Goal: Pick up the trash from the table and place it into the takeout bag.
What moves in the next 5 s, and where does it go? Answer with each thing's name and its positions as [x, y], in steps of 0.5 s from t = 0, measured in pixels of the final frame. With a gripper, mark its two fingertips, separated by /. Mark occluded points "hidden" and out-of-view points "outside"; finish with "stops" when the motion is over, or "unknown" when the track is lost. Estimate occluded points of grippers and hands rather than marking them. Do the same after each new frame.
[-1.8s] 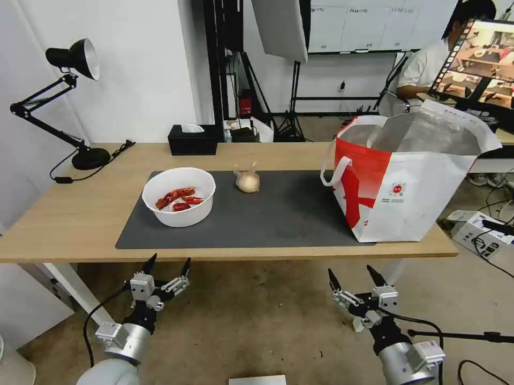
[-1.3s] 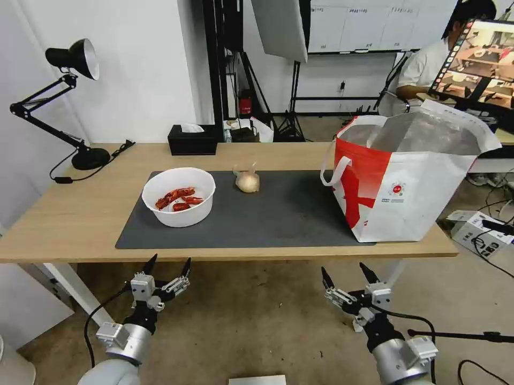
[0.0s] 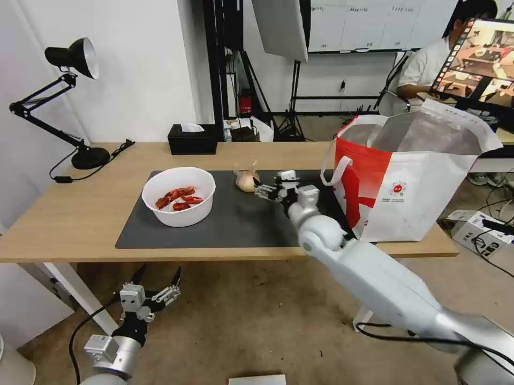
plastic-wrapped beige food scrap: [247, 180] [247, 180] [247, 180] [247, 180] [257, 161] [269, 139] [341, 114] [401, 100] hidden hidden hidden
robot's left gripper: [145, 267]/[181, 269] [142, 269]/[178, 270] [137, 270]/[173, 271] [138, 270]/[174, 271] [138, 270]/[174, 271] [139, 269]/[175, 271] [140, 267]/[177, 269] [153, 265]/[188, 268] [158, 265]/[194, 269] stops
robot's right gripper: [283, 173]/[254, 179] [268, 171]/[241, 177] [261, 173]/[235, 179] [257, 180]/[238, 184] [251, 176]/[245, 178] [272, 143]/[269, 144] [343, 98]/[339, 99] [400, 106]/[396, 106] [424, 117]/[395, 118] [433, 122]/[386, 124] [431, 123]/[384, 125]

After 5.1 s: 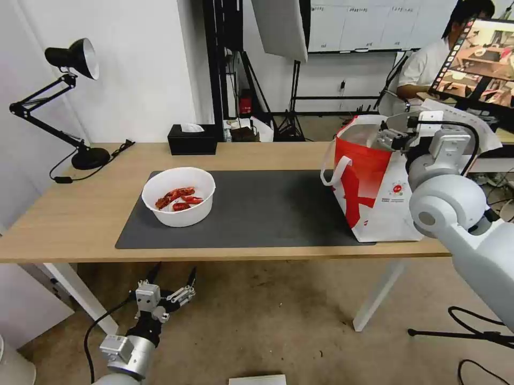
robot's left gripper: [160, 264]/[196, 269] [162, 262]/[198, 266] [164, 261]/[200, 265] [166, 264]/[201, 268] [167, 266]/[202, 270] [165, 266]/[201, 270] [166, 265]/[201, 269] [155, 244]/[192, 248] [136, 199]/[172, 201] [135, 182]/[166, 182] [132, 197]/[160, 195]
robot's right gripper: [431, 121]/[384, 122] [391, 130]/[349, 137] [373, 175]/[335, 185] [373, 232]/[336, 241] [367, 250]/[331, 258] [366, 254]/[330, 262] stops

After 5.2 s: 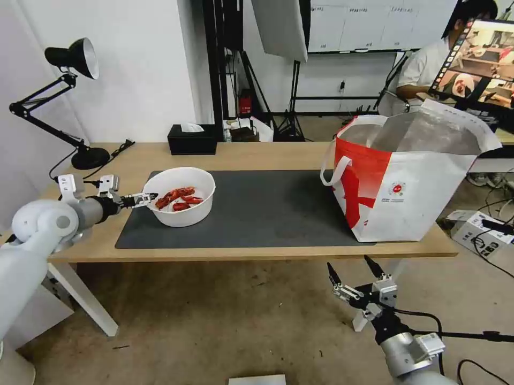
white bowl of crayfish shells: [179, 197] [180, 197] [180, 199] [179, 203] [191, 181] [233, 152] [281, 123] [329, 94] [365, 90] [386, 97] [387, 111]
robot's left gripper: [129, 197]/[157, 193] [138, 201]/[165, 196] [145, 195]/[159, 192] [154, 196]/[154, 196] [155, 178]/[155, 178] [202, 135]/[202, 135] [246, 102]/[246, 102] [293, 76]/[293, 76] [324, 74]/[324, 74] [345, 80]/[345, 80] [348, 92]/[348, 92]

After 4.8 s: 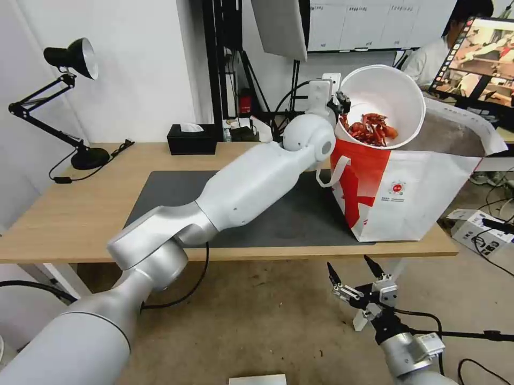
white bowl of crayfish shells: [380, 108] [397, 116] [407, 129] [410, 144] [399, 163] [391, 177] stops
robot's left gripper: [342, 92]/[342, 92] [363, 94]/[364, 94] [379, 103]/[379, 103] [379, 114]/[387, 118] [369, 113]/[395, 127] [342, 108]/[375, 124] [312, 113]/[345, 127] [249, 118]/[281, 126] [182, 150]/[213, 154] [141, 176]/[176, 177] [123, 203]/[161, 201]

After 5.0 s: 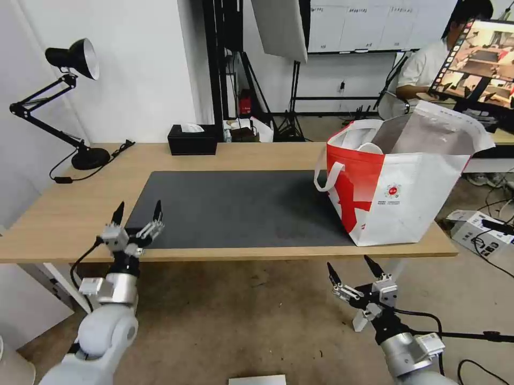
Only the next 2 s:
robot's left gripper: [123, 203]/[161, 201] [111, 234]/[150, 233] [108, 256]/[147, 254] [106, 267]/[145, 264] [106, 266]/[145, 263]

